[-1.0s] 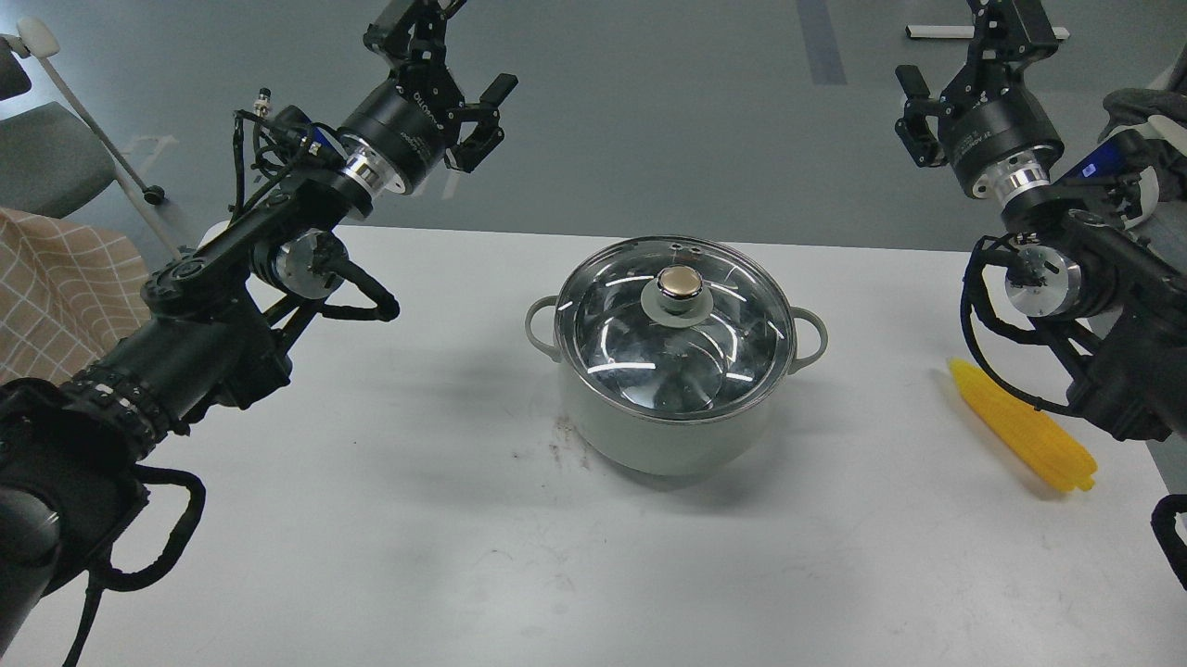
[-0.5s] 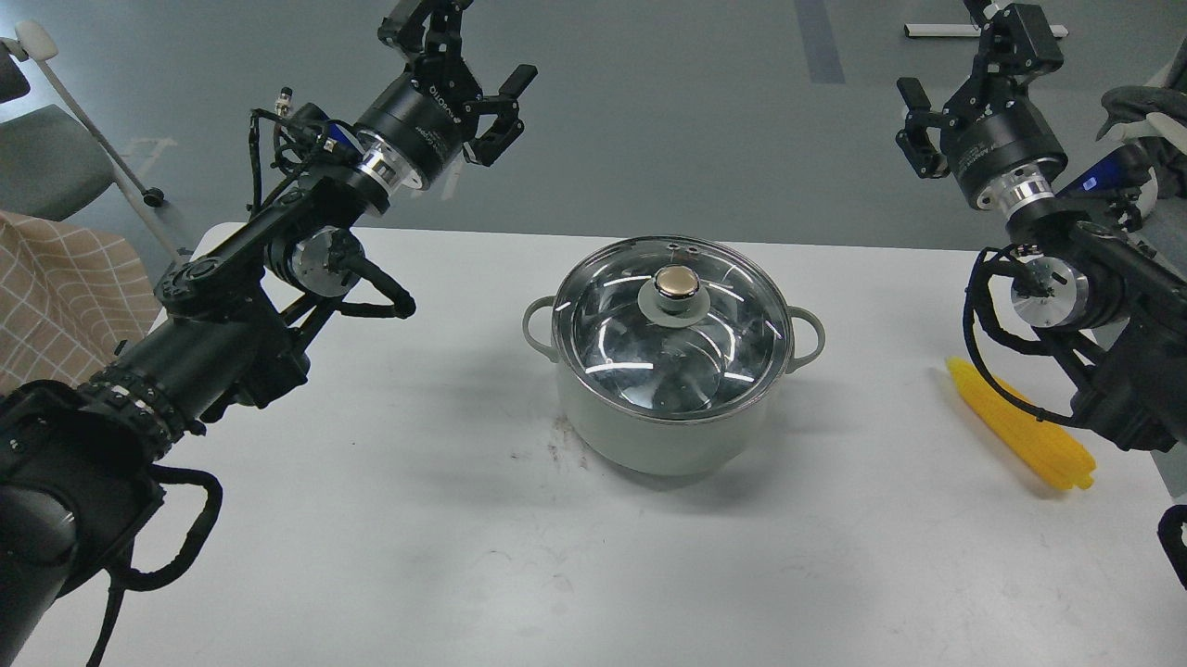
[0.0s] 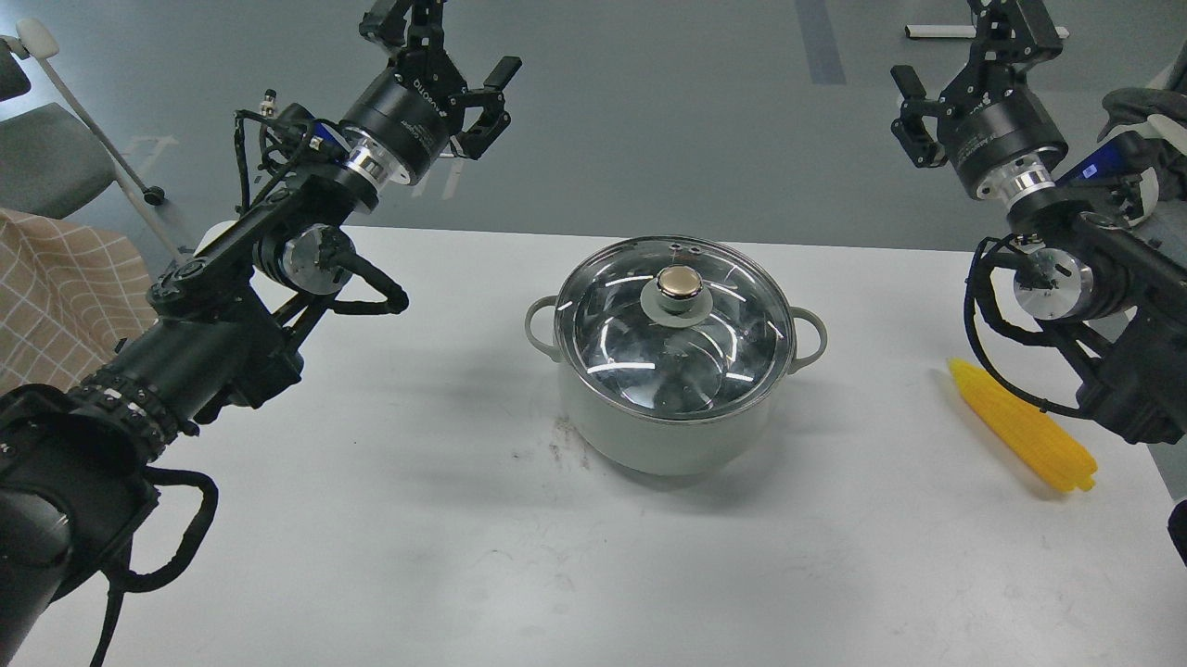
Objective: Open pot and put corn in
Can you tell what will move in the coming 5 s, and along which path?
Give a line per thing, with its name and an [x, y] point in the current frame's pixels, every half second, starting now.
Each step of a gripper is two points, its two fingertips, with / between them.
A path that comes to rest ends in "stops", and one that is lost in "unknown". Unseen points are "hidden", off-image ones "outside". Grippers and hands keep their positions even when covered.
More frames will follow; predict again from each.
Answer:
glass pot lid: [673, 326] [673, 326] [673, 326] [673, 326] [673, 326] [673, 326] [633, 278] [576, 210] [392, 250] [310, 366] [308, 400]
robot's left gripper: outside/[509, 56] outside/[457, 60] outside/[475, 49] outside [770, 262]/[730, 185] [738, 313]/[699, 246] [710, 296]/[702, 284] [680, 209]/[680, 209] [372, 192]/[372, 192] [306, 331]/[306, 331] [331, 385]/[292, 368]
robot's right gripper: outside/[903, 69] outside/[922, 73] [992, 15]/[936, 94] [1041, 13]/[981, 93] [1131, 40]/[1065, 121] [1142, 65]/[1076, 144] [1141, 67]/[1075, 146] [1138, 68]/[1072, 147] [1150, 71]/[1083, 150] [1138, 93]/[1074, 169] [1135, 96]/[1072, 172]

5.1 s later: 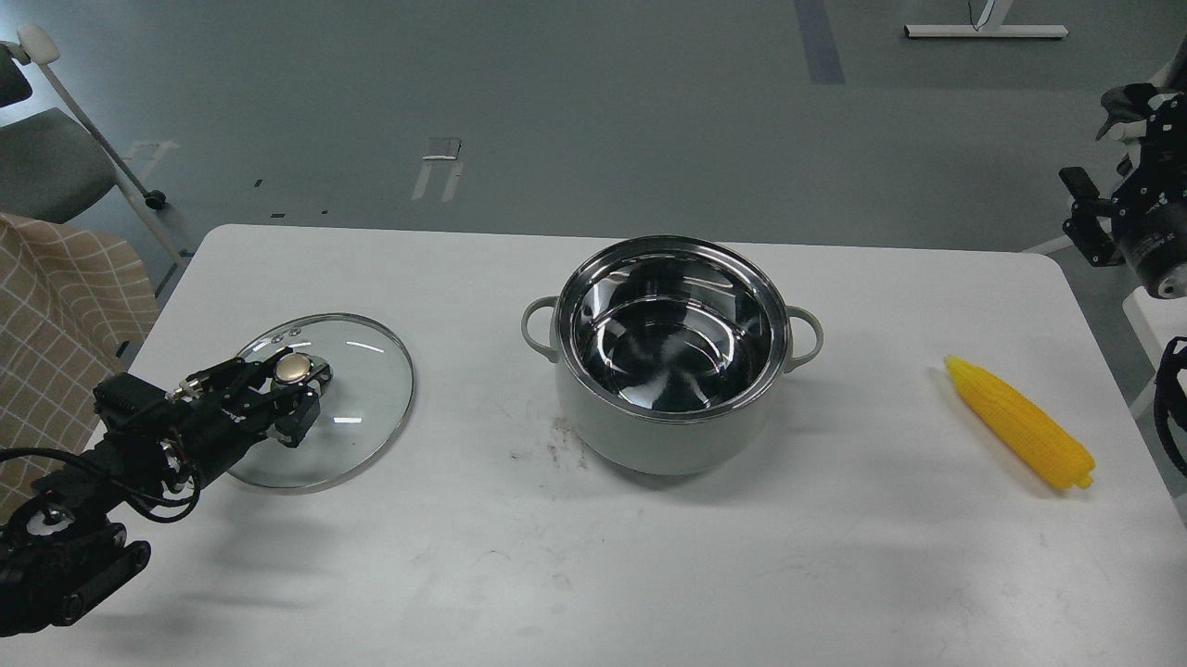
yellow corn cob: [1022, 424] [1022, 424] [1022, 424] [1022, 424] [1022, 424] [1022, 423] [978, 369] [800, 271] [684, 287] [677, 328] [678, 353]
robot's left gripper: [333, 389]/[277, 366] [320, 349]/[260, 329] [254, 81]/[197, 86] outside/[333, 13] outside/[363, 24] outside/[363, 17] outside/[358, 9] outside/[363, 5] outside/[371, 5] outside/[369, 4] outside
robot's right gripper: [1134, 96]/[1071, 172] [1134, 96]/[1071, 172] [1098, 111]/[1063, 184] [1042, 291]/[1105, 296] [1028, 415]/[1093, 387] [1025, 429]/[1027, 428] [1023, 357]/[1023, 357] [838, 199]/[840, 197] [679, 312]/[690, 294] [675, 348]/[713, 295] [687, 13]/[740, 29]

